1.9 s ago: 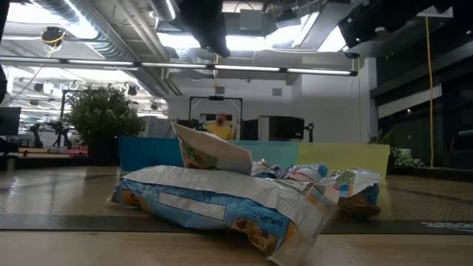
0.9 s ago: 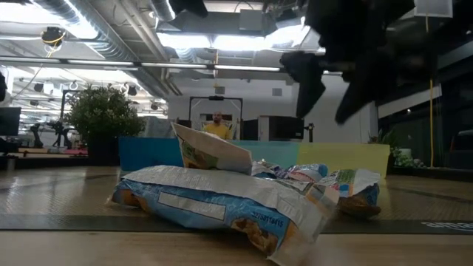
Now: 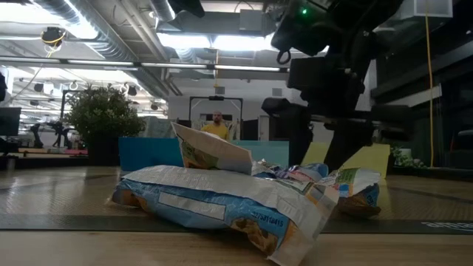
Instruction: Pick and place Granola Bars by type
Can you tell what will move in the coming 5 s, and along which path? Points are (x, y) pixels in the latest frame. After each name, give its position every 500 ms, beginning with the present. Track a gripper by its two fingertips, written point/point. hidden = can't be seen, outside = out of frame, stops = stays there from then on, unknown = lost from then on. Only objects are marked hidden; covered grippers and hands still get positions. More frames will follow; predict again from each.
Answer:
pink and blue granola bar: (306, 173) (303, 149) (298, 63) (285, 22) hidden hidden hidden hidden hidden hidden (234, 10)
robot's left gripper: (202, 17)/(202, 17) (202, 17)/(202, 17) (203, 18)/(203, 18) (215, 10)/(215, 10) outside outside outside outside outside outside outside
robot's right gripper: (316, 183)/(291, 175) (312, 164)/(306, 162) (315, 70)/(314, 71) (302, 48)/(302, 50) outside/(279, 1) outside outside outside outside outside outside/(315, 16)

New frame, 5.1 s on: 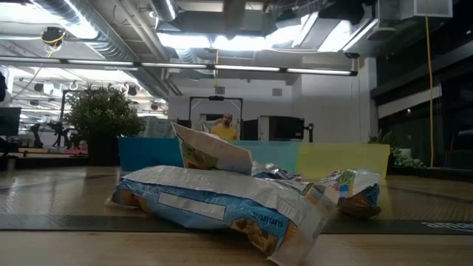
pink and blue granola bar: (234, 10) (212, 45) (192, 78) (168, 115) hidden hidden hidden hidden hidden hidden hidden
robot's left gripper: outside (216, 28)/(216, 27) (199, 74)/(199, 73) (180, 113)/(181, 112) (177, 134)/(177, 134) (176, 146)/(176, 146) (172, 145)/(173, 144) (181, 94)/(184, 91) (185, 37)/(187, 32) (182, 25)/(184, 18) (182, 20)/(183, 13)
robot's right gripper: outside/(319, 15) outside/(320, 10) outside/(320, 10) outside/(320, 10) outside/(320, 10) outside/(320, 10) outside/(321, 13) outside/(316, 18) (308, 46)/(290, 59) (300, 119)/(269, 113) (297, 161)/(263, 153)

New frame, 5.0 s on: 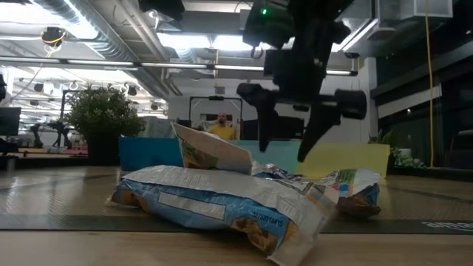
purple and silver granola bar: (276, 173) (276, 173) (273, 172) (257, 154) (244, 119) (242, 88) (257, 63) (267, 50) (257, 83) (253, 120) hidden
robot's right gripper: (297, 161)/(263, 153) (285, 172)/(258, 164) (277, 179)/(262, 174) (251, 155)/(248, 153) (240, 113)/(239, 113) (253, 89)/(253, 90) (271, 44)/(271, 44) (267, 51)/(268, 51) (259, 86)/(259, 87) (257, 121)/(257, 122) (261, 146)/(262, 146)

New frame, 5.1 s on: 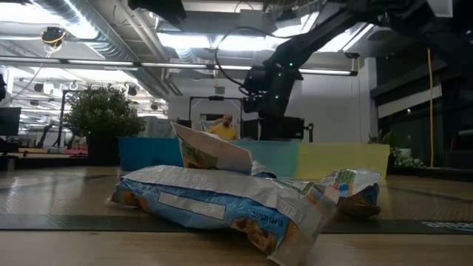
robot's right gripper: (262, 148)/(262, 149) (261, 149)/(261, 150) (265, 106)/(263, 110) (291, 29)/(278, 33) outside (248, 24)/(218, 22) (252, 136)/(216, 132) (252, 160)/(222, 158) (256, 178)/(230, 179) (250, 172)/(243, 173) (254, 106)/(252, 107)

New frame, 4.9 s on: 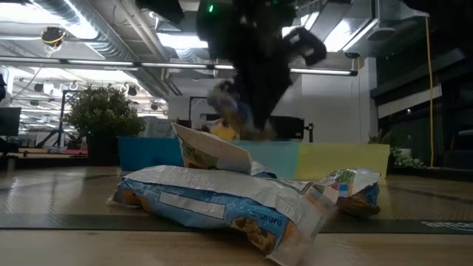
blue granola bar: (239, 113) hidden hidden hidden (272, 4) (273, 40) (263, 81) (252, 102) (249, 129) hidden hidden
robot's right gripper: (258, 127)/(255, 128) (257, 35)/(256, 36) outside outside outside (276, 49)/(276, 50) (270, 87)/(270, 88) (259, 111)/(259, 111) (259, 132)/(259, 132) (258, 147)/(258, 147) (255, 143)/(255, 144)

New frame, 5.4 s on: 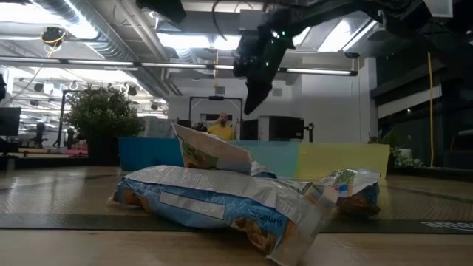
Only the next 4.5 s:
robot's right gripper: (246, 112)/(248, 113) (263, 95)/(263, 100) (267, 45)/(265, 51) outside outside/(351, 0) (372, 52)/(354, 61) (359, 79)/(340, 86) (371, 133)/(321, 136) (376, 191)/(327, 187) (363, 200)/(335, 197)

